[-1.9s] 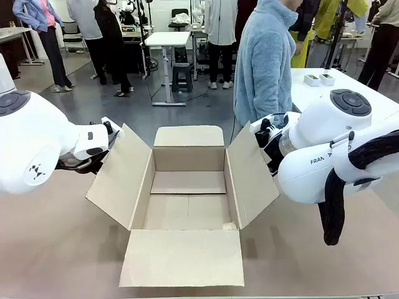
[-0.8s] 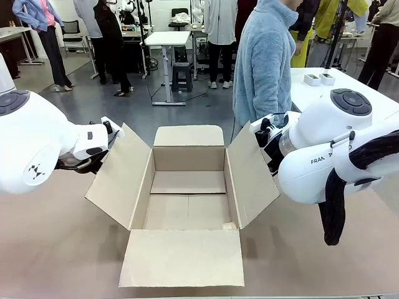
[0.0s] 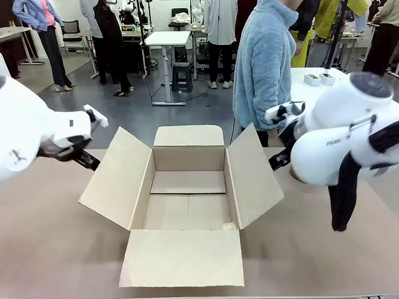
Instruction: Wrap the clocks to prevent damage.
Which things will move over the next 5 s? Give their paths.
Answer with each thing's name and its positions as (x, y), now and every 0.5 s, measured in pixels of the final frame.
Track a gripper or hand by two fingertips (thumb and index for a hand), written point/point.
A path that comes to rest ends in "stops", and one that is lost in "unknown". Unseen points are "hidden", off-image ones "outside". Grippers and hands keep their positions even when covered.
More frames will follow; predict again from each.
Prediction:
small white clock: (327, 79) hidden (327, 79) (327, 79) (327, 79) (331, 76) hidden hidden hidden (347, 97) (347, 97)
hand on the right: outside outside outside outside outside (329, 77)/(340, 69) (335, 78)/(345, 73) (338, 81)/(348, 79) (337, 83)/(347, 83) (337, 85)/(347, 87) outside
robot's left gripper: (105, 174)/(84, 161) (75, 125)/(54, 109) (62, 100)/(42, 81) (72, 107)/(58, 89) (63, 99)/(76, 91) (32, 84)/(46, 80) (37, 85)/(46, 81) (37, 85)/(40, 83) (41, 87)/(43, 86) (39, 88)/(39, 88) (50, 89)/(50, 89)
robot's right gripper: (291, 159)/(268, 170) (316, 106)/(286, 119) (324, 83)/(289, 102) (317, 76)/(285, 93) (311, 72)/(291, 77) (320, 92)/(309, 95) (321, 94)/(311, 97) (316, 92)/(314, 93) (316, 95)/(315, 95) (316, 97)/(316, 97) (308, 97)/(307, 97)

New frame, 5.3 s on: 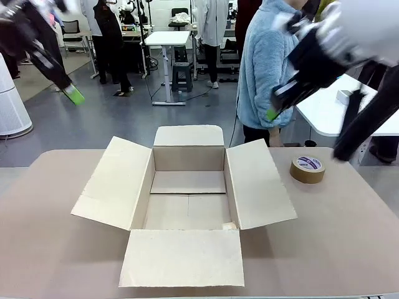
robot's left gripper: (80, 101)/(80, 101) (100, 149)/(100, 149) (104, 152)/(104, 151) (119, 162)/(119, 162) (112, 175)/(111, 175) (111, 184)/(111, 184) (115, 190)/(115, 190) stops
robot's right gripper: (270, 117)/(270, 117) (264, 158)/(264, 158) (258, 154)/(257, 154) (251, 170)/(251, 170) (256, 178)/(256, 178) (260, 191)/(259, 191) (256, 191)/(256, 191) stops

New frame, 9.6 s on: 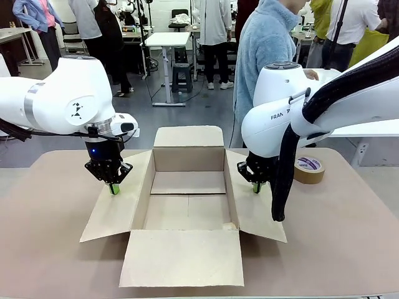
hand on the right: (312, 80)/(319, 78) outside outside outside outside outside outside outside outside (314, 80)/(324, 77) (323, 83)/(333, 80)

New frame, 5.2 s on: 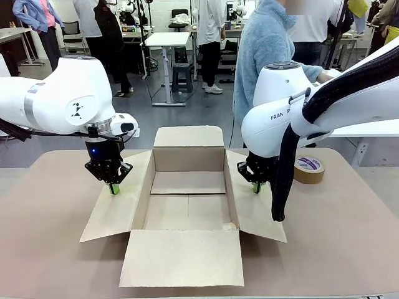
bubble wrap bundle: hidden hidden hidden hidden hidden hidden hidden hidden hidden (239, 110) (226, 110)
hand on the left: outside outside outside outside outside outside outside outside outside (225, 98)/(221, 108) (212, 98)/(208, 108)
hand on the right: (327, 85)/(337, 81) (321, 85)/(329, 82) (315, 86)/(322, 83) outside outside outside outside outside outside (245, 95)/(255, 105) (235, 95)/(245, 105)

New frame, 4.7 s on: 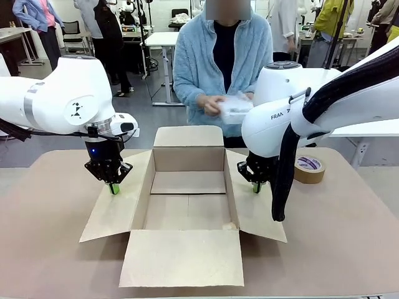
bubble wrap bundle: (239, 110) (218, 111) (198, 112) (185, 124) (186, 152) (187, 180) (187, 192) stops
hand on the left: (225, 98)/(221, 108) (204, 97)/(199, 108) (183, 96)/(176, 107) (170, 101)/(163, 113) (170, 116)/(164, 128) (170, 131)/(165, 143) (165, 140)/(161, 151) (157, 146)/(153, 154) (148, 151)/(145, 157) outside outside
hand on the right: (245, 95)/(255, 105) (228, 95)/(238, 105) (211, 96)/(220, 106) (202, 101)/(211, 112) (204, 112)/(212, 126) (207, 124)/(213, 139) outside outside outside outside outside
robot's left gripper: (116, 192)/(116, 192) (116, 192)/(116, 192) (116, 192)/(116, 192) (116, 192)/(116, 192) (116, 192)/(116, 192) (116, 192)/(116, 192) (116, 192)/(116, 192) (116, 192)/(116, 192) (102, 173)/(102, 173) (63, 161)/(63, 161) (60, 167)/(60, 167)
robot's right gripper: (256, 189)/(256, 189) (256, 189)/(256, 189) (256, 189)/(256, 189) (256, 189)/(256, 189) (256, 189)/(256, 189) (256, 189)/(256, 189) (256, 189)/(256, 189) (256, 189)/(256, 189) (263, 172)/(263, 172) (294, 161)/(293, 161) (299, 164)/(299, 164)

